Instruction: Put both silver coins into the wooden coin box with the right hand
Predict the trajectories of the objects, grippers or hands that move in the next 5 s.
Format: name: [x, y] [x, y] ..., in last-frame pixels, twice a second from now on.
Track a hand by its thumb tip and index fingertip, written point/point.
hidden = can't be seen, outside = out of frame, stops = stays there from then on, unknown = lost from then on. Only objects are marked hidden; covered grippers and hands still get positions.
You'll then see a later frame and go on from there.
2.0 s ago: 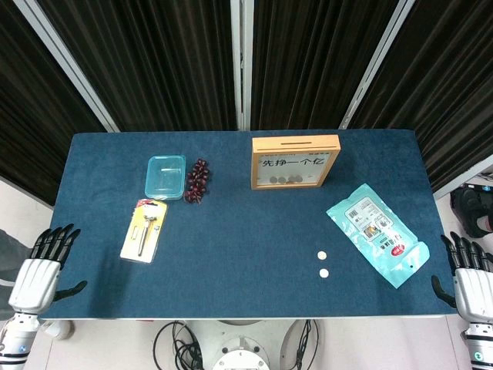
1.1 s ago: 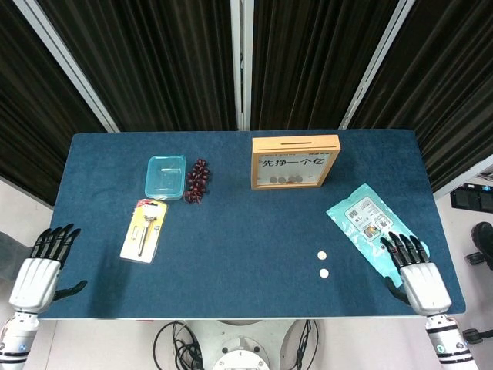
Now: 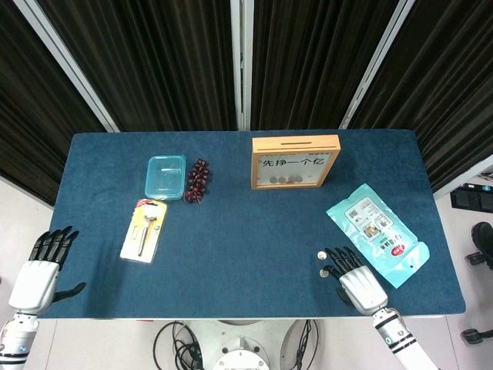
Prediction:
silver coin: [324, 273] [324, 273] [324, 273] [324, 273] [324, 273] [324, 273] [327, 277] [328, 279] [327, 280] [326, 282] [324, 284]
left robot hand: [85, 284]/[78, 231] [82, 284]/[75, 231] [82, 283]/[74, 231] [81, 283]/[73, 231] [81, 283]/[73, 231] [81, 283]/[74, 231] [81, 284]/[73, 232] [78, 284]/[69, 233] stops
right robot hand: [338, 289]/[324, 269] [335, 288]/[322, 270] [334, 287]/[321, 270] [333, 286]/[321, 270] [333, 285]/[321, 270] [333, 284]/[322, 272] [332, 281]/[326, 275] [331, 281]/[326, 277] [330, 282]/[322, 270] [328, 284]/[314, 260] [324, 286]/[317, 274]

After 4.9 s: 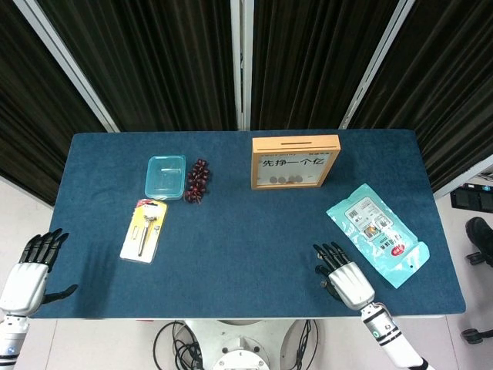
silver coin: [324, 284] hidden hidden [354, 200] [335, 143] [298, 143] [295, 143] [295, 143] [288, 172] [287, 180] [287, 180]
right robot hand: [326, 285]/[317, 271] [319, 288]/[317, 283] [327, 281]/[325, 277] [357, 203]/[355, 197] [337, 146]/[337, 140] [300, 146]/[299, 140] [297, 146]/[296, 140] [297, 146]/[296, 140] [295, 145]/[293, 113] [310, 165]/[303, 123] [337, 225]/[327, 189]

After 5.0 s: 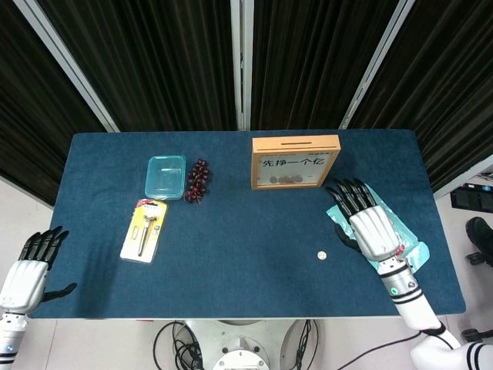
silver coin: [322, 255] [322, 255] [322, 255] [322, 255] [322, 255] [322, 255] [323, 256] [324, 259] [324, 263] [323, 265] [319, 268]
right robot hand: [337, 225]/[327, 189] [344, 265]/[331, 238] [337, 270]/[324, 244] [332, 269]/[319, 250] [331, 268]/[321, 252] [331, 267]/[321, 254] [330, 264]/[322, 255] [326, 262]/[322, 256] [326, 264]/[322, 259] [326, 267]/[321, 260] [322, 270]/[318, 263]

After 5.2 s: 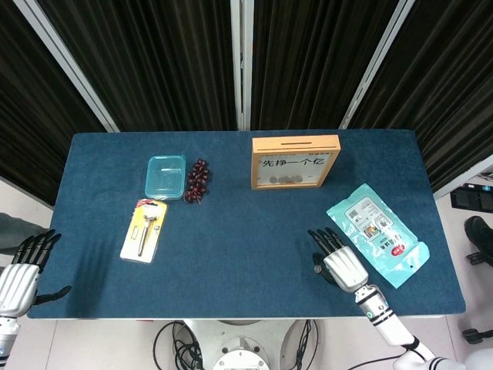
silver coin: [317, 269] [317, 270] [334, 227] [343, 158] hidden hidden hidden hidden hidden hidden [280, 180]
left robot hand: [71, 287]/[61, 234] [72, 288]/[62, 235] [72, 287]/[62, 234] [73, 287]/[64, 234] [66, 288]/[55, 235] [64, 288]/[50, 235] [61, 286]/[46, 233] stops
right robot hand: [320, 271]/[317, 264] [319, 271]/[316, 267] [336, 230]/[334, 224] [347, 161]/[346, 154] [321, 148]/[319, 141] [312, 150]/[311, 143] [313, 150]/[311, 143] [312, 150]/[310, 143] [310, 151]/[308, 143] [307, 147]/[305, 127] [338, 163]/[334, 121]

